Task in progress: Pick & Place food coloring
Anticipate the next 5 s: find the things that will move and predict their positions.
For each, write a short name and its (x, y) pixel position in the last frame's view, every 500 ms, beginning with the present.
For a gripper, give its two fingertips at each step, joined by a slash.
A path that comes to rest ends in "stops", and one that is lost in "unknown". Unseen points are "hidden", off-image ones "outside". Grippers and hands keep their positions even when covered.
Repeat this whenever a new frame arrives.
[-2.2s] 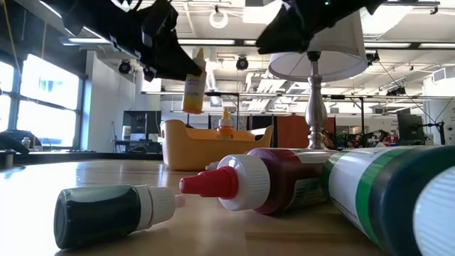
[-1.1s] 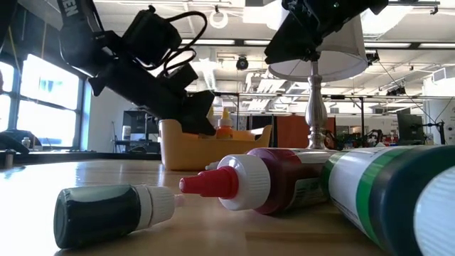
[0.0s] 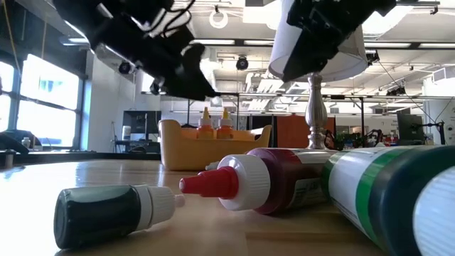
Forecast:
bright red food coloring bottle: hidden hidden hidden hidden hidden hidden hidden hidden hidden (259, 167) (246, 167)
small clear dropper bottle: hidden hidden hidden hidden hidden hidden hidden hidden hidden (153, 185) (74, 190)
robot's left gripper: (205, 98)/(214, 94) (198, 79)/(199, 67) (188, 83)/(189, 72) (182, 91)/(182, 83) (178, 95)/(179, 87) stops
robot's right gripper: (283, 74)/(281, 81) (282, 61)/(273, 76) (277, 30)/(252, 52) (240, 52)/(226, 66) (237, 50)/(225, 67) (229, 50)/(220, 72) (258, 55)/(238, 83) (281, 144)/(253, 140) (270, 151)/(237, 136) (271, 188)/(237, 170) (248, 164)/(222, 153)

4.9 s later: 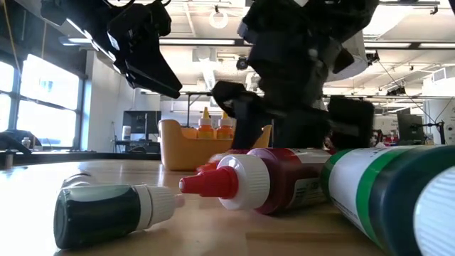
bright red food coloring bottle: (247, 167) (244, 167) (241, 167) (237, 167) (240, 167) (238, 167) (239, 166) (239, 154) (236, 91) (247, 28) (257, 16)
small clear dropper bottle: (82, 189) (38, 195) (46, 194) (63, 192) stops
robot's left gripper: (179, 95)/(181, 88) (179, 95)/(180, 88) (179, 95)/(180, 88) (179, 95)/(180, 88) (179, 95)/(180, 88) (179, 95)/(180, 88) (178, 96)/(179, 88) (179, 95)/(179, 88) (179, 95)/(180, 88) (187, 86)/(190, 78) (209, 48)/(212, 37)
robot's right gripper: (257, 175)/(230, 163) (241, 150)/(215, 141) (237, 183)/(211, 169) (232, 181)/(210, 169) (244, 182)/(218, 169) (224, 138)/(198, 133) (217, 186)/(197, 175) (225, 185)/(211, 178) (191, 95)/(182, 93) outside outside

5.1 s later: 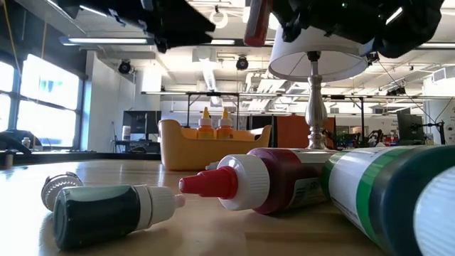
bright red food coloring bottle: (259, 14) (247, 65) (242, 112) (242, 138) stops
dark red food coloring bottle: (267, 181) (267, 181) (267, 181) (267, 181) (267, 181) (267, 181) (267, 181) (267, 181) (267, 181) (268, 181) (264, 127)
large green food coloring bottle: (405, 201) (405, 201) (405, 201) (405, 201) (405, 201) (405, 201) (405, 201) (405, 201) (405, 201) (409, 202) (415, 202)
robot's left gripper: (212, 38)/(215, 27) (215, 29)/(217, 16) (214, 34)/(215, 23) (213, 38)/(214, 27) (211, 43)/(212, 33) (210, 45)/(212, 32) (210, 46)/(212, 33) (207, 53)/(208, 41) (206, 55)/(207, 44) stops
robot's right gripper: outside (235, 40)/(237, 44) (231, 93)/(234, 95) (234, 108)/(236, 109) (235, 39)/(235, 44) (269, 25)/(253, 38) (289, 98)/(263, 110) (222, 20)/(202, 45) (259, 57)/(223, 82) (287, 157)/(236, 156) (274, 180)/(242, 174)

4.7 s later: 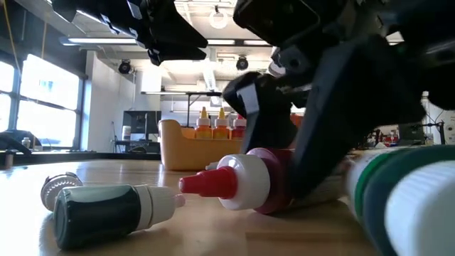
dark red food coloring bottle: (269, 181) (262, 91) (255, 1) hidden (227, 4) (215, 19) (218, 43) (217, 45) (216, 42) (216, 40) (215, 38)
robot's left gripper: (205, 56)/(207, 45) (205, 56)/(207, 45) (204, 58)/(208, 50) (211, 42)/(214, 30) (216, 11)/outside (206, 18)/(209, 7) (203, 28)/(205, 16) (202, 32)/(203, 21) (203, 28)/(204, 20) (204, 25)/(205, 17) (205, 24)/(205, 17)
robot's right gripper: (288, 185)/(240, 177) (261, 171)/(238, 169) outside outside outside (207, 7)/(209, 15) (207, 33)/(210, 38) (207, 35)/(210, 40) (206, 26)/(208, 32) stops

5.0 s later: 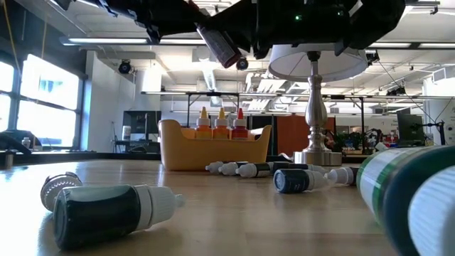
dark red food coloring bottle: (215, 38) (215, 43) (213, 45) (213, 44) (212, 43) (211, 37) (210, 36) (198, 64) (186, 92) (181, 121) (181, 138)
robot's left gripper: (205, 24)/(205, 17) (199, 39)/(200, 37) (201, 34)/(201, 29) (204, 28)/(205, 17) (213, 17)/(214, 4) (213, 24)/(216, 13) (215, 22)/(217, 14) (213, 26)/(215, 21) (188, 70)/(192, 69) (180, 110)/(185, 109) (181, 126)/(188, 126)
robot's right gripper: (206, 26)/(208, 32) (206, 33)/(211, 38) (206, 37)/(209, 41) (206, 41)/(209, 46) (206, 30)/(207, 36) (205, 22)/(206, 29) (205, 19)/(206, 26) (205, 33)/(208, 40) (223, 96)/(227, 94) (220, 86)/(223, 83) (213, 69)/(216, 66)

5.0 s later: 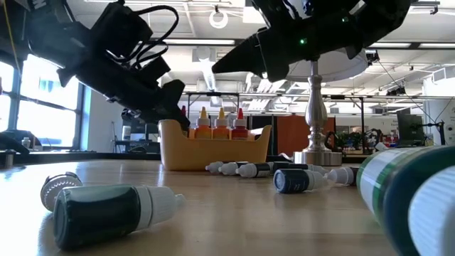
large green food coloring bottle: (420, 202) (420, 202) (420, 202) (420, 202) (420, 202) (420, 202) (424, 204) (347, 191) (293, 178) (299, 180) (301, 178)
robot's left gripper: (181, 126)/(188, 126) (180, 125)/(189, 126) (181, 113)/(191, 112) (180, 80)/(188, 74) (182, 76)/(189, 68) stops
robot's right gripper: (213, 69)/(216, 66) (212, 67)/(214, 65) (211, 65)/(212, 64) outside outside outside/(383, 154) outside/(356, 184) (411, 206)/(322, 195) (328, 187)/(284, 181) (271, 157)/(221, 155) (295, 210)/(242, 201)

